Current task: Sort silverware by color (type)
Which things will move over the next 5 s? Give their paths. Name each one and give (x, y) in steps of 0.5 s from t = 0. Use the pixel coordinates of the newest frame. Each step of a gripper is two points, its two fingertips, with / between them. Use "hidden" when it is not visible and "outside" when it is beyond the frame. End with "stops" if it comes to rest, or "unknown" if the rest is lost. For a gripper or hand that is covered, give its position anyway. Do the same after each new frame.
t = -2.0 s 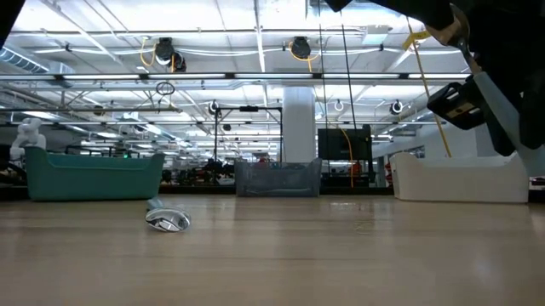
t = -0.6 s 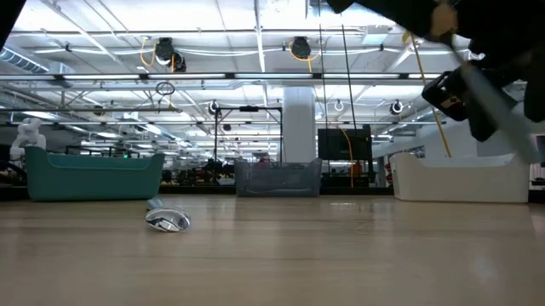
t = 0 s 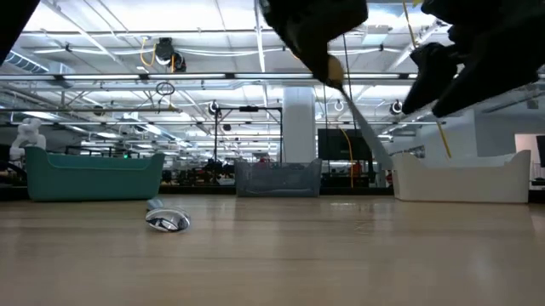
spoon with gray-blue handle: (359, 116) (321, 79) (284, 43) (307, 59) (330, 75) (334, 77) (333, 74) (334, 71) (337, 65) stops
robot's left gripper: (327, 74)/(327, 74) (274, 33)/(274, 33) (254, 15)/(254, 15) (246, 126)/(247, 126) (304, 66)/(305, 66) (257, 77)/(257, 77) (270, 55)/(270, 55) (283, 85)/(283, 84) (281, 87)/(281, 87) (281, 87)/(281, 86) (279, 91)/(282, 81)
robot's right gripper: (437, 114)/(407, 114) (395, 102)/(379, 84) (381, 75)/(367, 56) (382, 75)/(367, 57) (387, 87)/(374, 58) (397, 54)/(392, 17) (404, 72)/(390, 26) (377, 75)/(365, 27) (368, 69)/(360, 41) (366, 63)/(363, 50) (366, 61)/(363, 51)

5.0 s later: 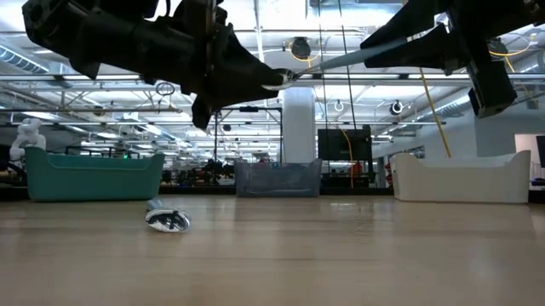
spoon with gray-blue handle: (336, 62) (310, 90) (278, 128) (282, 111) (286, 95) (275, 124) (267, 149) (269, 153) (271, 156) (272, 166) (272, 173)
robot's left gripper: (279, 91)/(282, 81) (252, 58)/(259, 41) (222, 97)/(231, 93) (212, 112)/(221, 109) (218, 111)/(228, 108) (222, 110)/(232, 106) stops
robot's right gripper: (366, 61)/(363, 51) (340, 86)/(337, 78) (309, 118)/(307, 113) (303, 113)/(303, 111) (308, 95)/(308, 95) (291, 114)/(291, 114) (289, 143)/(289, 144) (291, 146)/(291, 146) (290, 147)/(291, 147) (288, 158)/(289, 157) (287, 163)/(287, 162)

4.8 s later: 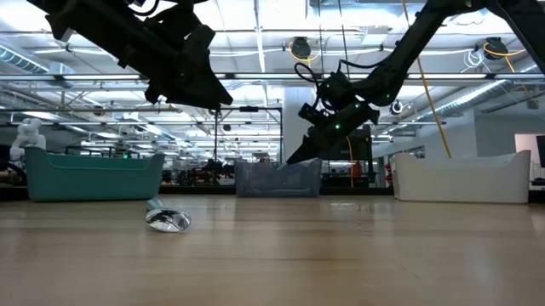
spoon with gray-blue handle: (272, 173) (272, 174) (274, 183) stops
spoon with gray-blue handle: (164, 215) (164, 215) (164, 215) (164, 215) (164, 215) (164, 215) (164, 215) (164, 215) (161, 214) (161, 213) (181, 194)
robot's left gripper: (223, 108)/(233, 103) (223, 108)/(233, 103) (223, 108)/(233, 103) (224, 109)/(234, 104) (218, 96)/(221, 86) (202, 127)/(186, 135) (189, 144)/(154, 153) (179, 209)/(137, 219) (168, 234)/(148, 237) (179, 234)/(176, 235) (219, 211)/(218, 212)
robot's right gripper: (287, 161)/(288, 161) (287, 163)/(288, 162) (285, 159)/(288, 158) (298, 98)/(296, 103) (385, 78)/(366, 92) (474, 60)/(431, 81) (482, 65)/(437, 86) (484, 68)/(438, 88) (487, 73)/(441, 92) (486, 73)/(440, 92) (497, 92)/(451, 108)

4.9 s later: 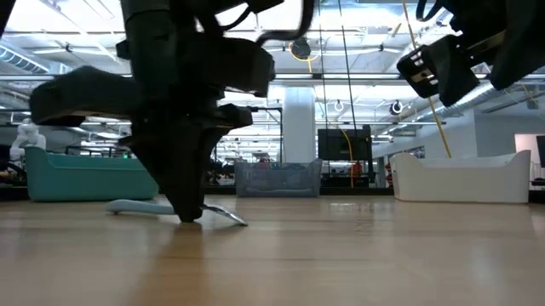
spoon with gray-blue handle: (175, 210) (202, 130) (229, 50) (245, 2) hidden hidden hidden (314, 1) (349, 6) (344, 26) (346, 30)
robot's left gripper: (202, 223)/(200, 224) (288, 114)/(288, 115) (305, 2)/(305, 3) outside (270, 16)/(270, 16) outside outside outside outside outside outside
robot's right gripper: (491, 83)/(446, 101) (503, 116)/(460, 128) (480, 134)/(445, 140) (398, 78)/(378, 87) (371, 83)/(354, 89) (364, 81)/(349, 85) outside/(350, 12) (356, 1)/(351, 14) (360, 43)/(362, 46) (354, 57)/(358, 58) (346, 68)/(349, 69)

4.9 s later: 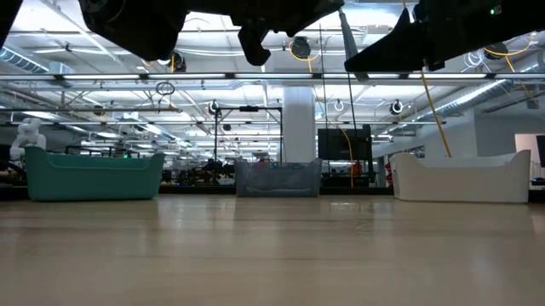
spoon with gray-blue handle: (346, 30) (348, 34) (356, 34) (391, 18) (424, 15) (445, 13) (469, 6) (475, 3) (463, 4) (394, 26) (342, 44)
robot's left gripper: outside (344, 4)/(345, 4) (344, 13)/outside outside outside outside outside outside outside outside (332, 26)/(332, 26)
robot's right gripper: (346, 68)/(349, 69) (347, 70)/(348, 71) (353, 63)/(353, 64) (388, 47)/(387, 49) (437, 33)/(432, 37) (442, 39)/(435, 45) (474, 7)/(465, 14) outside outside (421, 27)/(394, 58) (377, 52)/(376, 59)

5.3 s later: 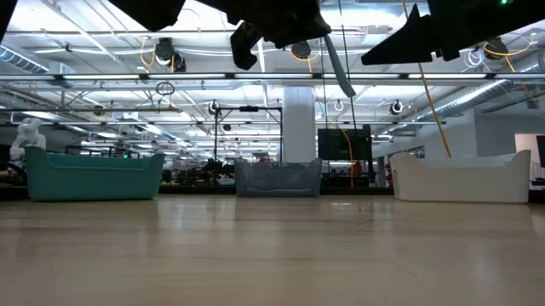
spoon with gray-blue handle: (330, 48) (328, 48) (327, 49) (325, 49) (317, 54) (309, 59) (295, 82) (278, 116) (278, 143) (275, 155) (279, 163)
robot's left gripper: (329, 30)/(329, 29) (323, 28)/(324, 27) (322, 32)/(323, 31) (324, 40)/(327, 37) (300, 47)/(326, 38) (318, 34)/(334, 27) (315, 62)/(321, 61) (333, 63)/(336, 60) (283, 133)/(287, 131) (282, 137)/(285, 135) (281, 138)/(285, 135)
robot's right gripper: (364, 63)/(369, 63) (340, 81)/(349, 81) (334, 100)/(341, 97) (336, 101)/(338, 100) (336, 87)/(338, 86) (319, 98)/(321, 98) (309, 98)/(310, 99) (298, 136)/(299, 136) (306, 160)/(306, 160) (299, 171)/(299, 170) (300, 169)/(301, 168)

